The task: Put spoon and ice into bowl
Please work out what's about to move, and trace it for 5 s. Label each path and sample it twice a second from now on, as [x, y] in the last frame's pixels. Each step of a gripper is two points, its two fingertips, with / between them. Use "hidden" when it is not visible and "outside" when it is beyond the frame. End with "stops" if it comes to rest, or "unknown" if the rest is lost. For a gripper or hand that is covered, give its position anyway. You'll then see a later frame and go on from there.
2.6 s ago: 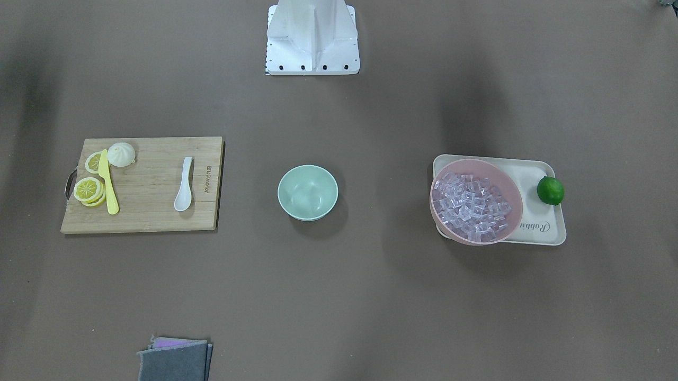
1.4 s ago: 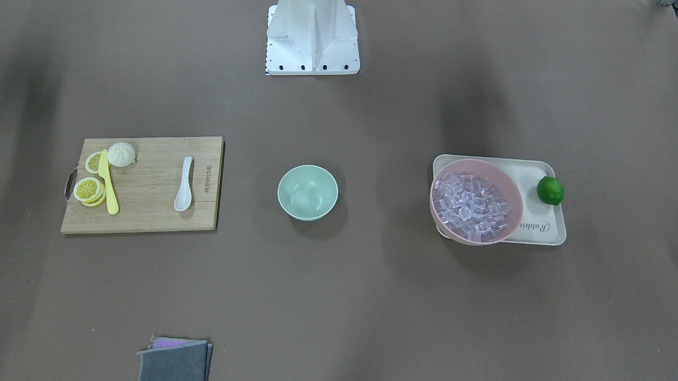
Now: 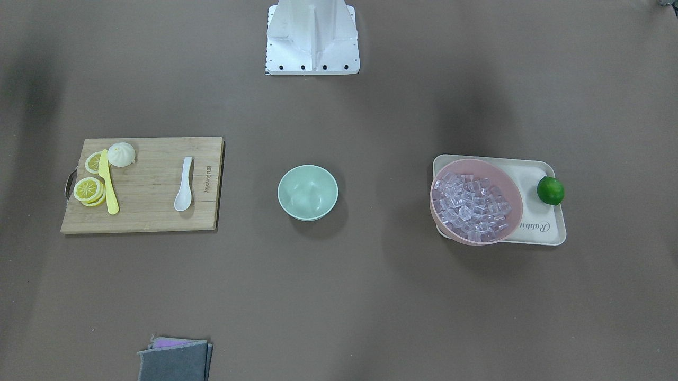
robot's left gripper: outside outside outside [676, 171]/[628, 161] [588, 183]/[542, 175] [520, 190]/[478, 183] [504, 200]/[467, 193] [489, 206]/[459, 200] [486, 209]/[460, 205] [488, 209]/[464, 205] [486, 211]/[466, 208]
robot's right gripper: outside outside outside outside outside outside [36, 135]/outside [80, 139]/[37, 149] [100, 140]/[58, 149] [122, 142]/[80, 150] [124, 142]/[81, 150]

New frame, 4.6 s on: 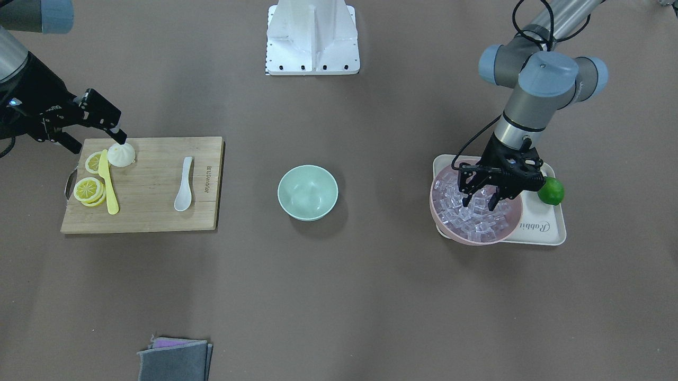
clear ice cube: [478, 210] [478, 210] [478, 208] [479, 205] [474, 204] [464, 204] [444, 205] [422, 206] [399, 206] [387, 202] [375, 197]
robot's left gripper: [488, 209]/[464, 206] [485, 211]/[466, 208] [480, 211]/[470, 209] [479, 205]/[469, 203] [484, 204]/[474, 202] [463, 205]/[452, 203] [438, 208]/[427, 206] [427, 210]/[416, 207] [407, 204]/[397, 202] [389, 200]/[379, 198] [382, 196]/[371, 194]
robot's right gripper: [123, 142]/[80, 150] [124, 142]/[81, 150] [123, 141]/[81, 150] [122, 141]/[80, 149] [133, 142]/[91, 149] [173, 148]/[133, 152] [192, 158]/[156, 162] [199, 172]/[166, 176] [199, 180]/[172, 183] [200, 178]/[173, 181] [196, 178]/[178, 180]

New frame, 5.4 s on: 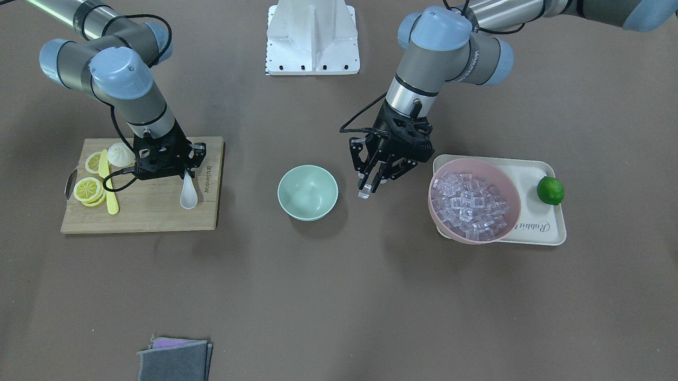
white ceramic spoon: [188, 186] [192, 185] [197, 184] [222, 181] [254, 176] [283, 174] [301, 178] [304, 186] stops
clear ice cube: [364, 194] [342, 194] [319, 194] [310, 195] [306, 196] [304, 197] [304, 197] hidden hidden hidden hidden
robot's left gripper: [371, 192]/[361, 190] [341, 189]/[331, 187] [319, 193]/[310, 192] [331, 191]/[299, 184] [431, 182]/[384, 171] [603, 200]/[546, 190] outside/[643, 193] outside/[649, 196] outside/[650, 196] outside outside
robot's right gripper: [192, 177]/[185, 178] [192, 171]/[185, 172] [200, 171]/[193, 172] [214, 172]/[207, 174] [253, 167]/[246, 169] [287, 159]/[281, 161] [300, 168]/[294, 170] [305, 175]/[297, 177] [319, 164]/[281, 174] [254, 166]/[206, 180] [92, 185]/[37, 204]

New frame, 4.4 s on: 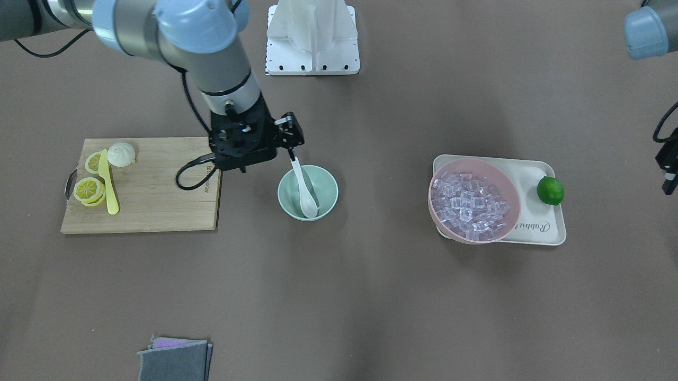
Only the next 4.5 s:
robot's right gripper: [271, 164]/[225, 176] [112, 183]/[58, 202] [23, 209]/outside outside outside outside outside stops

